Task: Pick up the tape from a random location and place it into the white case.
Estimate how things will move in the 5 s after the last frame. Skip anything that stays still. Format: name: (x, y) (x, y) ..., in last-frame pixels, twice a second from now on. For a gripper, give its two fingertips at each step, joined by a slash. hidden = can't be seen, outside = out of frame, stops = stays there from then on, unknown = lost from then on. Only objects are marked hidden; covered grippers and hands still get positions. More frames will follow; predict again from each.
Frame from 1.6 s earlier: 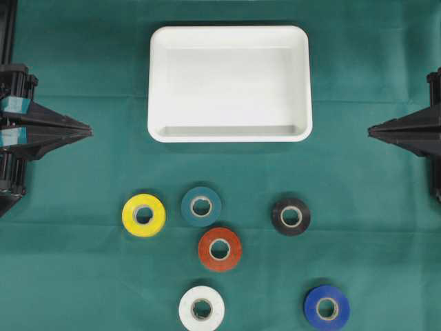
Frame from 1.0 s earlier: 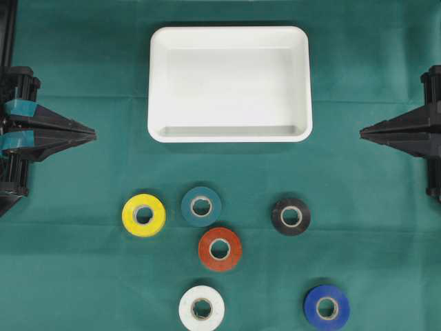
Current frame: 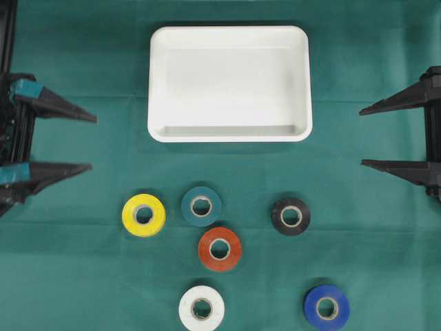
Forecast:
robot's left gripper: (99, 116)/(90, 177) (98, 142)/(83, 204) (136, 149)/(123, 211) (224, 164)/(213, 226) (307, 179)/(298, 242) (328, 174)/(321, 238) (324, 180)/(317, 240) (318, 186)/(311, 243) stops
robot's right gripper: (368, 168)/(362, 108) (365, 169)/(360, 109) (363, 169)/(358, 109) (362, 169)/(357, 109) (359, 170)/(353, 111) stops

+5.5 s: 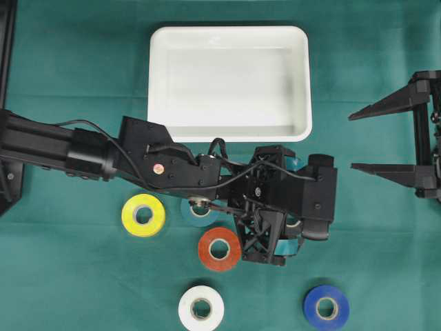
robot's left gripper: (311, 193)/(305, 247) (302, 200)/(297, 249) (298, 209)/(294, 255) (297, 207)/(293, 252) (290, 221)/(289, 236) (284, 225)/(283, 235) (280, 226)/(279, 235) (287, 221)/(286, 231) (293, 212)/(292, 224) stops

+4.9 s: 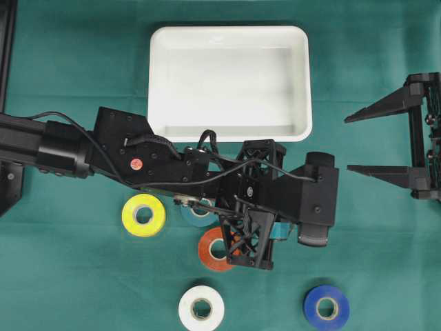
black tape roll: hidden hidden hidden hidden (227, 183) (225, 119) (222, 65) (221, 55) stops
robot's left gripper: (294, 212)/(293, 224) (294, 212)/(293, 224) (289, 210)/(287, 222) (242, 210)/(240, 222) (225, 204)/(223, 216) (230, 133)/(231, 144) (224, 66)/(227, 77) (226, 61)/(229, 71) stops

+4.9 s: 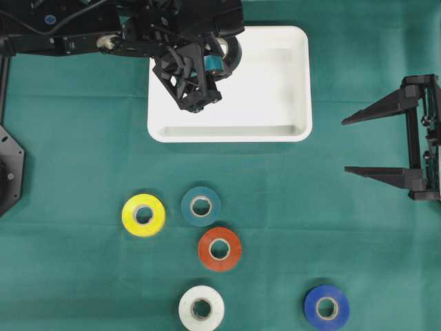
black tape roll: (222, 54) (228, 60) (229, 76) (227, 83) (227, 86) (227, 86) hidden hidden hidden (227, 86) (227, 86)
robot's left gripper: (226, 60)/(229, 70) (233, 66)/(236, 76) (236, 82)/(239, 90) (233, 89)/(236, 97) (228, 72)/(241, 106) (223, 57)/(238, 95) (219, 51)/(233, 91) (236, 123)/(240, 168) (194, 113)/(197, 161) (123, 99)/(125, 149) (90, 114)/(90, 161)

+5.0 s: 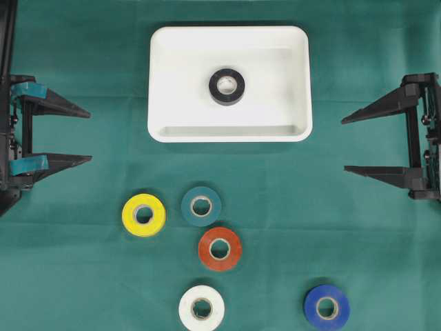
robot's right gripper: (349, 174)/(344, 117) (347, 175)/(342, 119) (362, 226)/(345, 169) (353, 230)/(335, 174) (303, 254)/(285, 198) (231, 297)/(211, 240) (191, 320)/(172, 262) (190, 320)/(170, 262) (199, 313)/(183, 258) (204, 313)/(189, 260) (205, 314)/(189, 261)

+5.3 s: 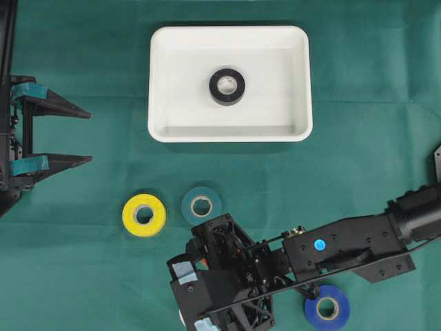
white tape roll: (201, 308) (201, 308) (201, 308) (201, 308) (202, 308) (203, 307) (204, 312) (209, 318) hidden hidden hidden
robot's right gripper: (205, 315)/(189, 262) (205, 313)/(190, 262) (202, 316)/(188, 269) (198, 317)/(185, 272) (195, 308)/(188, 279) (194, 304)/(190, 286) (196, 304)/(191, 286) (200, 306)/(194, 285) (203, 303)/(197, 280) stops

